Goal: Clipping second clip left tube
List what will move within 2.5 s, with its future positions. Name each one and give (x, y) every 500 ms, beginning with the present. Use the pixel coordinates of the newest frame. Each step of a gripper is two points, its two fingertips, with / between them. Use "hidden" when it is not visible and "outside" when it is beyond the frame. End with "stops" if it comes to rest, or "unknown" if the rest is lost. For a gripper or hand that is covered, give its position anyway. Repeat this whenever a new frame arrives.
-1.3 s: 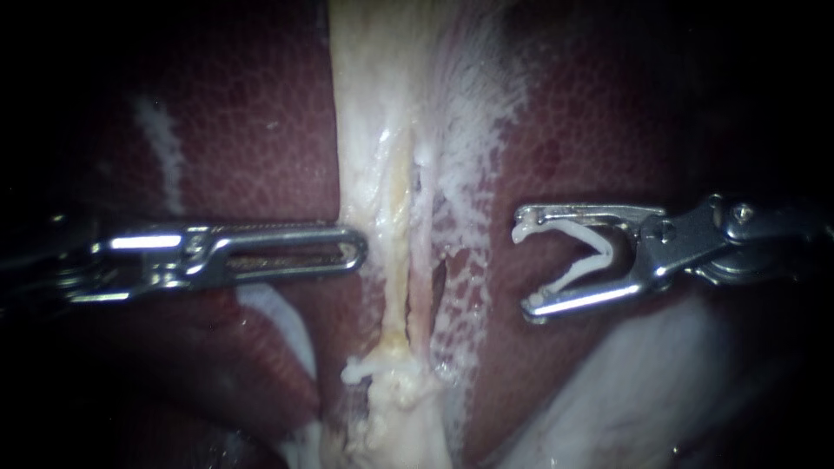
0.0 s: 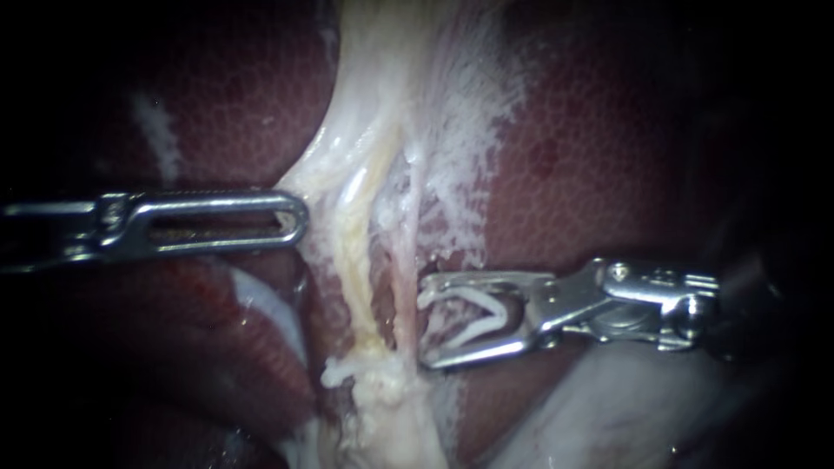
white surgical clip: (463, 319) (418, 328) (381, 338) (350, 349) (345, 350) (342, 334)
right gripper: (424, 280)/(424, 362) (385, 292)/(378, 372) (348, 306)/(343, 383) (311, 320)/(314, 393) (305, 328)/(310, 387) (301, 329)/(301, 353)

